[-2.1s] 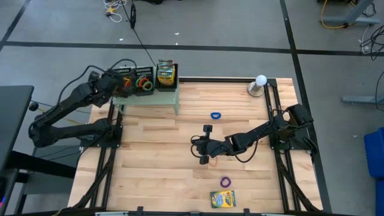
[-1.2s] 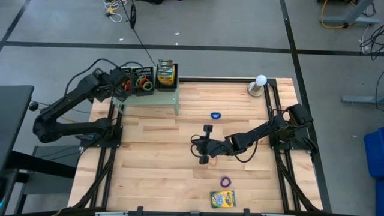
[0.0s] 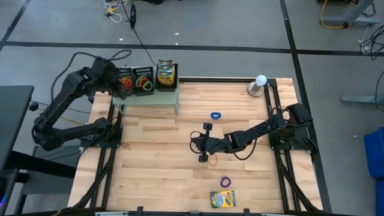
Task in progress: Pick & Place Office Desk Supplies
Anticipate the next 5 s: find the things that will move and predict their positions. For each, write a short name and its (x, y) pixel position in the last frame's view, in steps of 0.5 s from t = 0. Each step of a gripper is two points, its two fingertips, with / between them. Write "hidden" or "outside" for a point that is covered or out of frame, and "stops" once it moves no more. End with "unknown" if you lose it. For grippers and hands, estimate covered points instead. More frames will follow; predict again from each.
robot's left gripper: (122, 82)/(123, 83) (128, 85)/(128, 85) (127, 81)/(127, 81) (114, 79)/(114, 79) (130, 92)/(131, 92) (144, 98)/(144, 99) (163, 130)/(163, 130) (172, 122)/(172, 122) (166, 123)/(166, 124) stops
robot's right gripper: (191, 140)/(191, 139) (192, 140)/(192, 139) (192, 140)/(192, 139) (192, 140)/(192, 139) (192, 140)/(192, 139) (193, 141)/(193, 141) (206, 148)/(206, 147) (219, 155)/(219, 154) (234, 186)/(237, 182) (228, 198)/(232, 194) (230, 195)/(231, 194)

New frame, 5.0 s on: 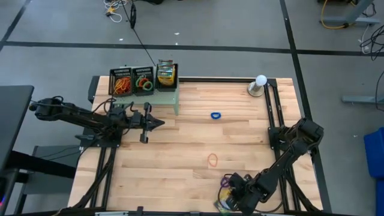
yellow crayon box: (226, 200) (215, 169) (190, 134) (186, 132) (185, 135) (184, 130) (181, 124) (181, 124) (182, 125) (183, 140) (183, 142)
robot's left gripper: (164, 122)/(164, 122) (164, 122)/(164, 122) (165, 121)/(165, 121) (165, 121)/(165, 121) (165, 121)/(165, 121) (165, 121)/(165, 121) (167, 123)/(167, 123) (168, 121)/(169, 123) (171, 115)/(174, 119) (176, 131)/(177, 133) (181, 130)/(182, 137)
robot's right gripper: (230, 195)/(231, 194) (223, 165)/(223, 164) (192, 128)/(193, 127) (183, 129)/(183, 129) (182, 134)/(182, 132) (183, 136)/(182, 131) (195, 136)/(195, 132) (208, 143)/(208, 143) (206, 148)/(206, 147) stops

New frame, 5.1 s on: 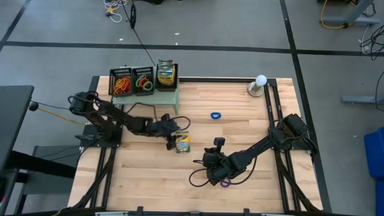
yellow crayon box: (182, 142) (183, 142) (183, 143) (178, 139) (171, 121) (165, 99) (164, 86) (164, 79) stops
robot's left gripper: (180, 128)/(182, 136) (180, 130)/(181, 136) (181, 135)/(181, 139) (176, 134)/(176, 134) (173, 124)/(173, 124) (162, 98)/(162, 98) (164, 83)/(164, 83) (163, 79)/(163, 79) (164, 78)/(164, 78) (161, 76)/(162, 78) (159, 75)/(160, 78)

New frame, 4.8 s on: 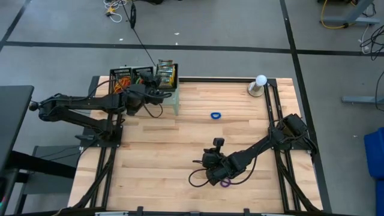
blue hair tie: (215, 115) (215, 115) (215, 115) (215, 115) (215, 115) (215, 115) (208, 120) (199, 127) (195, 130) (193, 129) (184, 128)
robot's left gripper: (161, 75)/(161, 78) (170, 106)/(170, 107) (180, 143)/(180, 144) (187, 150)/(187, 150) (186, 151)/(186, 152) (187, 149)/(187, 149) (182, 130)/(182, 130) (181, 127)/(182, 131) (189, 127)/(191, 134) (189, 128)/(191, 134) (188, 131)/(188, 132)
robot's right gripper: (205, 149)/(205, 149) (206, 147)/(206, 146) (216, 155)/(216, 155) (219, 136)/(223, 133) (216, 111)/(221, 108) (217, 114)/(221, 112) (212, 116)/(212, 115) (202, 125)/(203, 124) (197, 128)/(198, 127) (196, 128)/(197, 127) (193, 132)/(194, 130)

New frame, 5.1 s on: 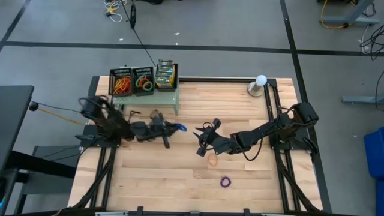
blue hair tie: (181, 127) (149, 108) (132, 87) (129, 77) (140, 77) (141, 74) (143, 78) stops
robot's left gripper: (182, 126)/(182, 127) (149, 107)/(150, 108) (129, 86)/(130, 87) (126, 77)/(127, 77) (138, 75)/(138, 76) (139, 73)/(141, 73) (138, 72)/(143, 75) (148, 83)/(149, 85) (163, 117)/(163, 117) (171, 122)/(171, 122) (175, 133)/(175, 133)
robot's right gripper: (193, 132)/(195, 128) (194, 132)/(196, 128) (195, 131)/(196, 129) (194, 131)/(195, 129) (194, 131)/(195, 129) (194, 131)/(195, 129) (194, 131)/(195, 129) (194, 131)/(195, 129) (197, 139)/(197, 139) (209, 155)/(209, 154) (213, 156)/(214, 153)

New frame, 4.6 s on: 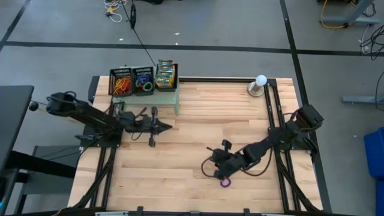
orange rubber band: (212, 160) (212, 160) (211, 156) (209, 151) (205, 147) (202, 143) (196, 138) (174, 116) (144, 87) (126, 76) (125, 79)
robot's left gripper: (172, 125)/(172, 125) (175, 132)/(175, 132) (183, 132)/(183, 132) (186, 133)/(187, 137) (199, 138)/(199, 145) (200, 140)/(200, 146) (198, 139)/(198, 139) (176, 116)/(176, 116) (143, 86)/(144, 86) (124, 75)/(124, 75) (119, 74)/(125, 76)
robot's right gripper: (209, 158)/(210, 156) (212, 155)/(214, 152) (212, 154)/(212, 154) (205, 139)/(205, 139) (205, 140)/(205, 139) (203, 140)/(203, 140) (203, 142)/(203, 141) stops

